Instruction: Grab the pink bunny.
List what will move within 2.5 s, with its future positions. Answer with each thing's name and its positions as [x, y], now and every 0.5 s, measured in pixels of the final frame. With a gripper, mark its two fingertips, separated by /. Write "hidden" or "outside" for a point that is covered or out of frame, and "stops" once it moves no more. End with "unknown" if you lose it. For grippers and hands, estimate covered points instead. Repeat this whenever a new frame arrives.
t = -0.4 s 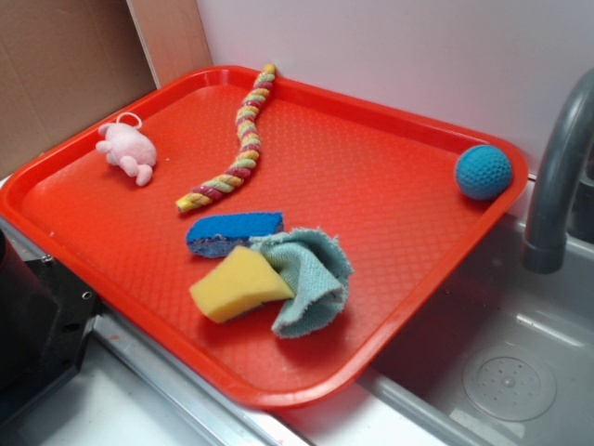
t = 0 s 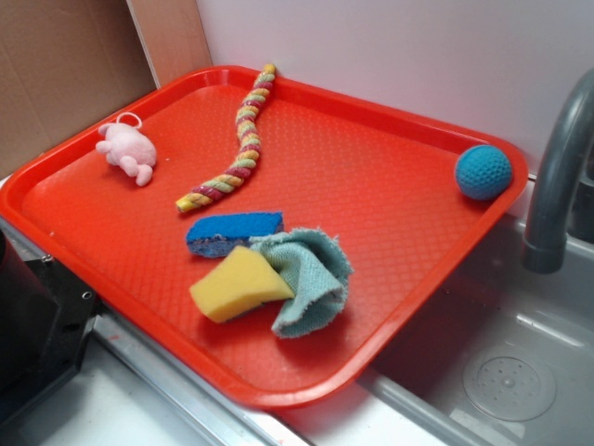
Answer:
pink plush bunny: [128, 151] [128, 151] [128, 151] [126, 154] [112, 120] [95, 40]
robot's right gripper: outside [48, 58]/[115, 63] [88, 119]/[151, 101] [113, 168]/[161, 156] [103, 139]/[148, 131] [96, 25]/[134, 24]

